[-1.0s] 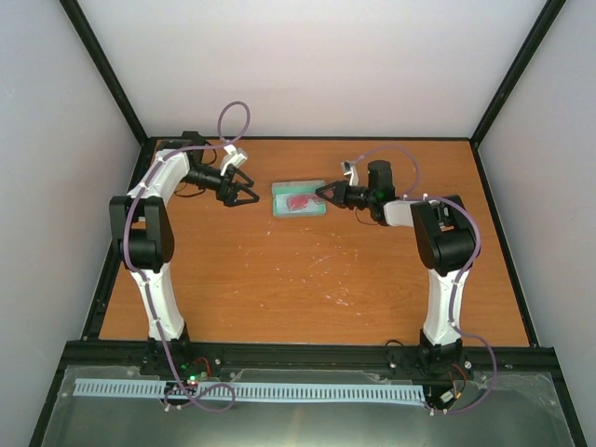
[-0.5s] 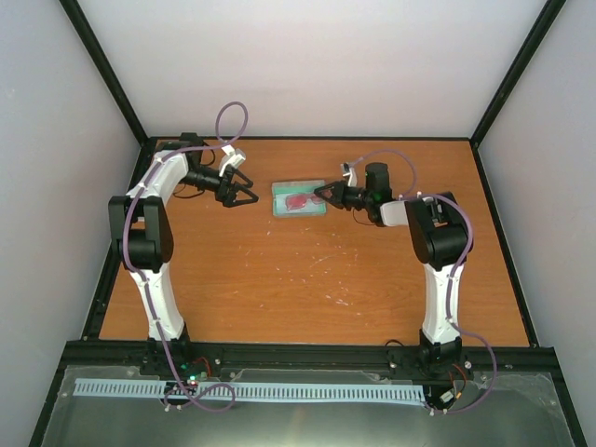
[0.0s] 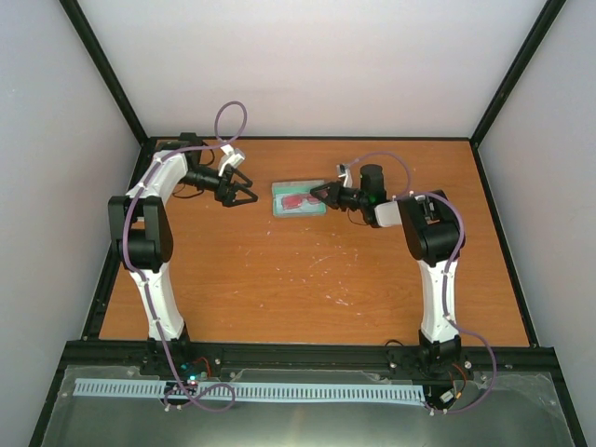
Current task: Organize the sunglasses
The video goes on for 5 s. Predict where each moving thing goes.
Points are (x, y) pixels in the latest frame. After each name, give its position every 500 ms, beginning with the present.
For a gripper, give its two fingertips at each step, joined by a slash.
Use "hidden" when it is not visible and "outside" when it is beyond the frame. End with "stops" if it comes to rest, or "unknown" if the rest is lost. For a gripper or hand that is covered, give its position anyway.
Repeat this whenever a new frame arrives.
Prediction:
robot's left gripper: (251, 185)/(256, 199) (251, 185)/(256, 199) (251, 186)/(256, 200) (251, 187)/(255, 201) (251, 187)/(255, 201) (252, 187)/(255, 200) (252, 187)/(255, 200) (252, 187)/(255, 201) (249, 177)/(255, 192) (244, 164)/(249, 171) (259, 165)/(262, 171)
robot's right gripper: (311, 192)/(312, 194) (308, 193)/(309, 194) (304, 194)/(306, 196) (303, 199)/(306, 202) (302, 198)/(309, 204) (300, 191)/(314, 201) (302, 195)/(319, 204) (309, 190)/(328, 197) (332, 162)/(357, 170) (352, 160)/(384, 169) (353, 198)/(381, 213)

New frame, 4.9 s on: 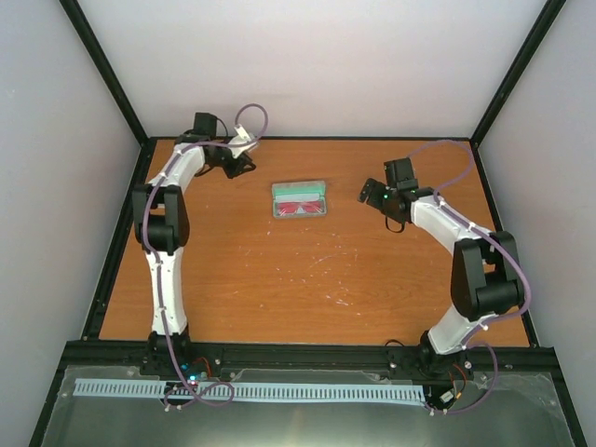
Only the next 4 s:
pink sunglasses: (299, 208) (299, 208) (308, 211) (313, 213) (315, 212) hidden hidden hidden hidden
grey glasses case with green lining: (299, 199) (299, 199) (306, 204) (309, 207) (313, 209) stops
robot's left gripper: (252, 163)/(256, 168) (271, 178)/(273, 183) (285, 206)/(287, 209) (292, 204)/(293, 207) (298, 203)/(300, 207) (302, 201)/(304, 205) (305, 204)/(307, 208) (318, 212)/(319, 215) (260, 126)/(280, 149)
robot's right gripper: (362, 193)/(391, 209) (339, 220)/(352, 226) (333, 219)/(345, 226) (326, 212)/(335, 217) (329, 214)/(332, 217) (329, 214)/(332, 217) (329, 214)/(332, 216) (329, 215)/(331, 216) (353, 202)/(383, 209)

